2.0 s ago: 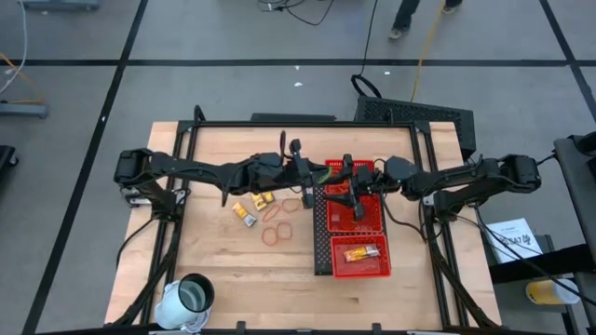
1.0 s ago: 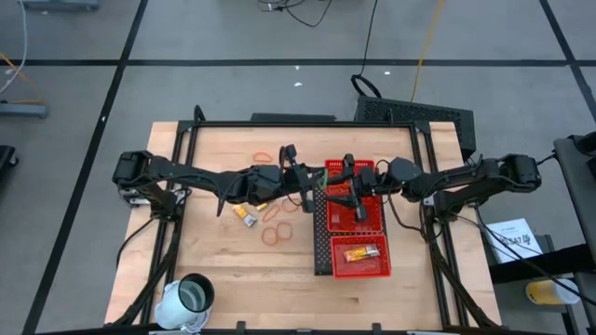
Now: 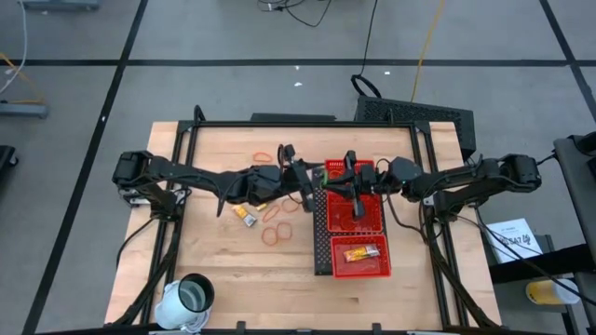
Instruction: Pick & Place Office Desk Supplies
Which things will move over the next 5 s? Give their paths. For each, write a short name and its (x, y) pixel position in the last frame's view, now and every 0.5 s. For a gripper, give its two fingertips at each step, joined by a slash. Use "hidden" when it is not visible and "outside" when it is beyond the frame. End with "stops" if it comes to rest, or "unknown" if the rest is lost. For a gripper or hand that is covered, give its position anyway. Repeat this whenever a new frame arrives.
green hair tie: (325, 178) (342, 187) (354, 204) (358, 217) (354, 218) (348, 219) (339, 221) stops
robot's left gripper: (326, 164)/(329, 172) (310, 157)/(318, 177) (303, 154)/(311, 170) (300, 150)/(305, 166) (299, 156)/(304, 172) (297, 159)/(302, 174) (287, 157)/(294, 171) (263, 166)/(273, 173) (249, 169)/(261, 170) (252, 172)/(264, 172) (258, 169)/(269, 169)
robot's right gripper: (323, 186)/(323, 185) (336, 185)/(336, 185) (361, 220)/(361, 220) (359, 222)/(358, 221) (361, 227)/(355, 215) (363, 226)/(358, 214) (373, 221)/(367, 208) (377, 219)/(371, 207) (374, 220)/(368, 208) stops

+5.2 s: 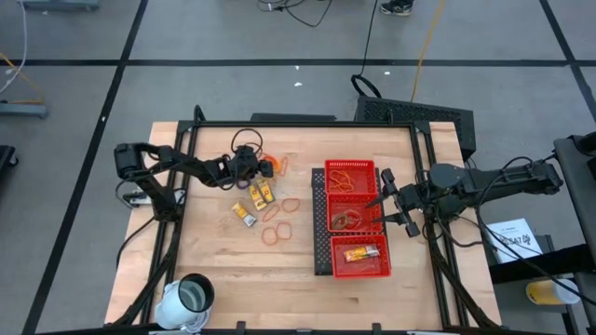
red hair tie: (267, 161) (267, 160) (266, 157) (263, 156) (265, 154) (255, 171) (250, 178) (250, 176) (250, 175) (252, 174) (255, 172)
orange hair tie: (273, 166) (272, 165) (269, 162) (267, 159) hidden (256, 181) stops
robot's left gripper: (259, 168)/(270, 168) (261, 167)/(271, 167) (262, 165)/(265, 165) (266, 167)/(266, 167) (266, 162)/(266, 162) (249, 184)/(251, 185) (247, 183)/(253, 185) (247, 175)/(254, 180) (243, 174)/(248, 181) (246, 177)/(251, 184) (252, 176)/(253, 178)

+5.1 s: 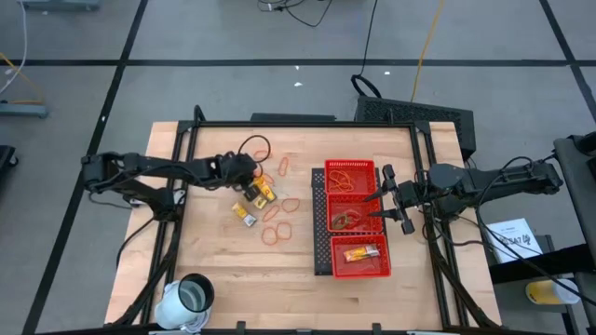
red hair tie: (255, 172) hidden (299, 178) (327, 200) (337, 202) (341, 203) (350, 205) (359, 208) (354, 214) (346, 221) (346, 221)
robot's left gripper: (255, 174)/(256, 175) (275, 165)/(276, 167) (298, 181)/(298, 182) (326, 203)/(326, 205) (335, 203)/(335, 204) (335, 201)/(335, 203) (329, 180)/(326, 199) (306, 163)/(308, 181) (304, 160)/(308, 175) (299, 166)/(304, 180) (275, 161)/(285, 172)
robot's right gripper: (368, 214)/(364, 202) (363, 214)/(359, 203) (346, 203)/(344, 190) (331, 206)/(329, 191) (325, 211)/(322, 197) (324, 206)/(323, 205) (327, 205)/(327, 203) (350, 207)/(349, 205) (354, 218)/(352, 213) (356, 221)/(351, 208) (360, 219)/(356, 206)

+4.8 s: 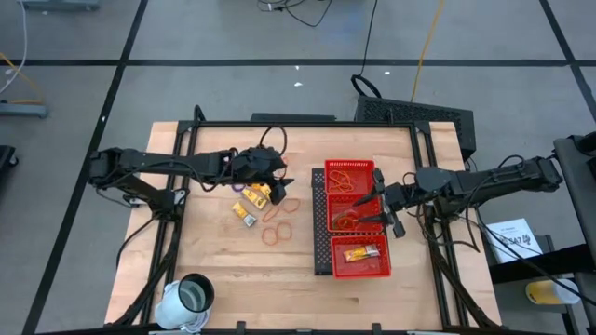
orange rubber band: hidden hidden hidden hidden hidden (292, 163) (304, 186) (307, 200) stops
robot's left gripper: (287, 166)/(294, 179) (271, 171)/(281, 180) (266, 176)/(277, 184) (270, 183)/(274, 186) (278, 180)/(278, 180) (293, 170)/(293, 170) (306, 195)/(306, 195) (306, 208)/(306, 209) stops
robot's right gripper: (359, 220)/(354, 207) (360, 219)/(356, 206) (360, 219)/(356, 206) (359, 215)/(355, 202) (358, 214)/(354, 201) (356, 212)/(353, 199) (342, 206)/(340, 192) (326, 205)/(324, 188) (308, 200)/(307, 185) (306, 195)/(305, 189) (306, 192)/(305, 192)

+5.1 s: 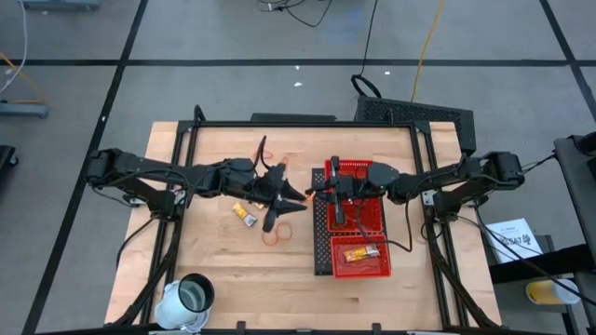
orange rubber band: (308, 197) (333, 197) (352, 181) (353, 182) (354, 184) (356, 183) (359, 182) (359, 181) (356, 181) stops
robot's left gripper: (308, 200)/(307, 207) (299, 167)/(300, 184) (301, 166)/(303, 183) (303, 168)/(306, 184) (303, 168)/(306, 184) (303, 168)/(306, 184) (303, 168)/(306, 184) (301, 162)/(306, 178) (301, 163)/(305, 179) (280, 154)/(290, 167) (264, 157)/(277, 165)
robot's right gripper: (306, 192)/(306, 192) (321, 189)/(321, 189) (348, 168)/(348, 168) (351, 170)/(351, 168) (348, 178)/(353, 163) (351, 178)/(356, 161) (355, 175)/(362, 160) (354, 173)/(362, 158) (352, 171)/(360, 157) (349, 171)/(356, 156) (348, 169)/(355, 155)

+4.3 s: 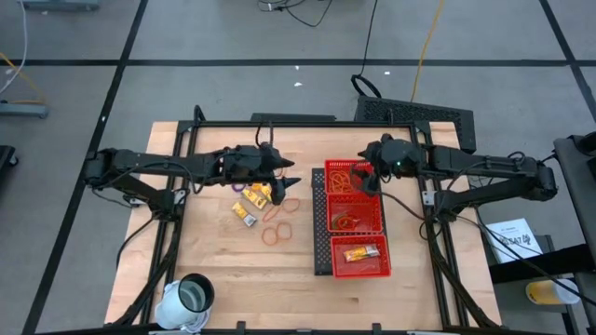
orange rubber band: hidden hidden hidden hidden hidden hidden hidden (286, 166) (292, 174) (303, 177) (311, 180)
robot's left gripper: (295, 163)/(301, 178) (267, 155)/(279, 164) (257, 156)/(270, 162) (257, 157)/(269, 162) (261, 163)/(265, 165) (266, 163)/(267, 163) (276, 161)/(276, 161) (288, 169)/(288, 169) (292, 174)/(292, 174) (309, 180)/(309, 181) (312, 180)/(312, 181)
robot's right gripper: (350, 171)/(357, 157) (348, 169)/(355, 155) (348, 169)/(355, 155) (348, 169)/(355, 155) (347, 172)/(354, 157) (346, 170)/(353, 155) (349, 164)/(356, 149) (346, 164)/(352, 148) (340, 171)/(343, 155) (334, 174)/(337, 157) (317, 187)/(318, 166)

